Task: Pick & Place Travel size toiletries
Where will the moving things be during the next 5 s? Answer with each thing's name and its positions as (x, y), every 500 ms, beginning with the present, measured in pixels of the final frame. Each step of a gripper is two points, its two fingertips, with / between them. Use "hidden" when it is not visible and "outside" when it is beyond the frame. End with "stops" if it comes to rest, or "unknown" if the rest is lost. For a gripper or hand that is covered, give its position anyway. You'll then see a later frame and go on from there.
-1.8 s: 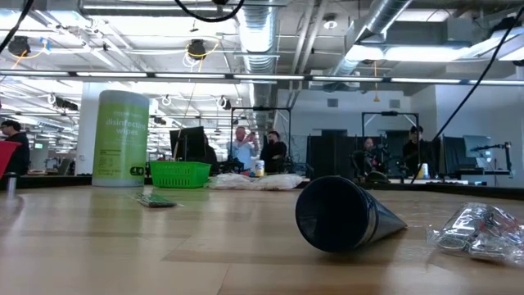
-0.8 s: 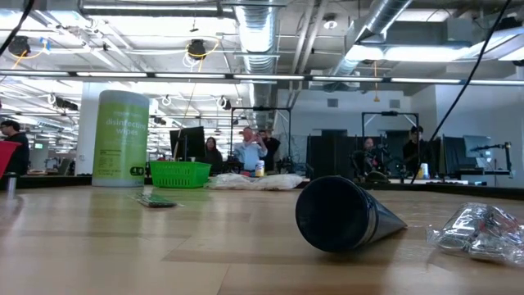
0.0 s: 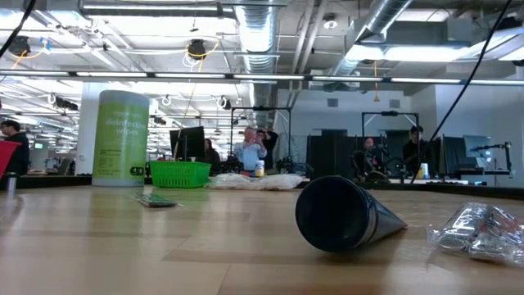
robot's left gripper: outside outside outside outside outside outside (99, 4)/outside outside outside outside outside

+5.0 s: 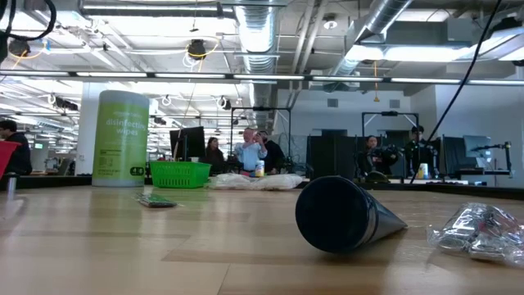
dark blue toiletry tube: (348, 215) (348, 215) (348, 215) (348, 215) (348, 215) (348, 215) (348, 215) (348, 215) (350, 213) (359, 208) (359, 208)
robot's left gripper: outside outside outside outside outside outside (394, 64)/(394, 64) (366, 80)/(366, 80) (347, 168)/(347, 168) (261, 222)/(261, 222) (232, 164)/(232, 164)
robot's right gripper: outside outside outside outside outside outside outside (486, 100)/(486, 100) (460, 96)/(460, 96) (452, 97)/(452, 97) (415, 18)/(403, 32)

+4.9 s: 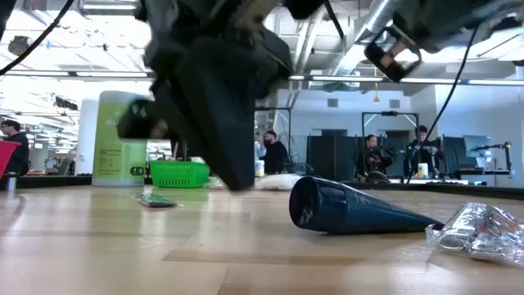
dark blue toiletry tube: (359, 208) (359, 208) (359, 208) (359, 208) (359, 208) (361, 208) (368, 207) (374, 207) (377, 206) (384, 199) (413, 161)
robot's left gripper: (241, 190)/(242, 190) (259, 83)/(259, 83) (196, 103)/(196, 103) (204, 25)/(204, 25) (223, 39)/(223, 39) (224, 40)/(224, 40) (225, 43)/(225, 43) (226, 42)/(226, 42) (226, 43)/(226, 43) (226, 43)/(226, 43) (231, 45)/(231, 45)
robot's right gripper: (425, 33)/(420, 38) (375, 44)/(336, 80) (389, 162)/(338, 172) (372, 150)/(323, 163) (384, 162)/(330, 173) (365, 182)/(317, 188) (376, 216)/(326, 215) (383, 228)/(332, 225) (384, 232)/(336, 227) (377, 235)/(355, 232) (417, 202)/(393, 202)

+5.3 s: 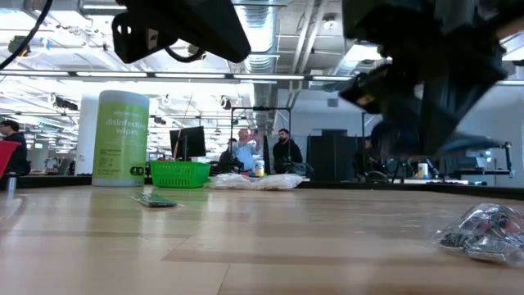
dark blue toiletry tube: (429, 140) (461, 54) hidden hidden hidden hidden hidden hidden hidden hidden hidden
robot's left gripper: (243, 54)/(243, 54) (264, 41)/(264, 41) (278, 17)/(278, 17) outside outside outside outside outside outside outside outside
robot's right gripper: (424, 156)/(401, 160) (476, 46)/(452, 61) outside outside outside outside outside outside outside outside outside

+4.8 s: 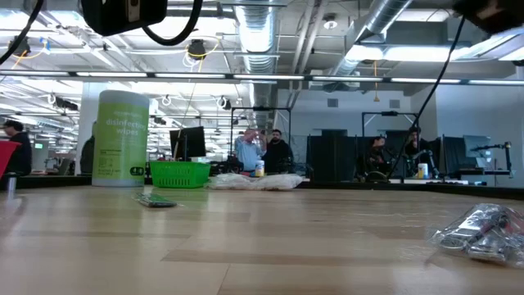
clear bag of nail clippers: (482, 234) (482, 234) (482, 234) (482, 234) (482, 234) (482, 234) (461, 226) (420, 172) (366, 43) hidden hidden
robot's left gripper: outside outside outside outside (279, 1)/(279, 1) (278, 3)/(278, 3) (277, 4)/(277, 4) (273, 5)/(273, 5) outside outside outside
robot's right gripper: outside outside/(508, 113) outside/(462, 151) outside/(446, 200) outside/(444, 208) outside/(443, 239) (522, 247)/(489, 241) (457, 203)/(440, 202) (377, 18)/(371, 25) outside outside

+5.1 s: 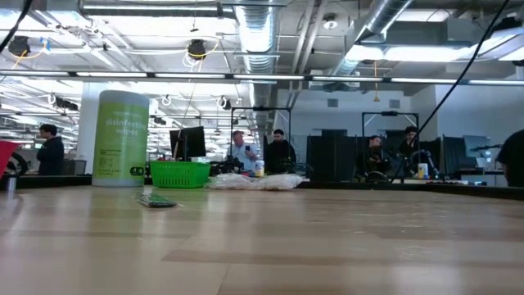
robot's left gripper: outside outside outside outside outside outside outside outside (77, 34)/(77, 29) outside outside

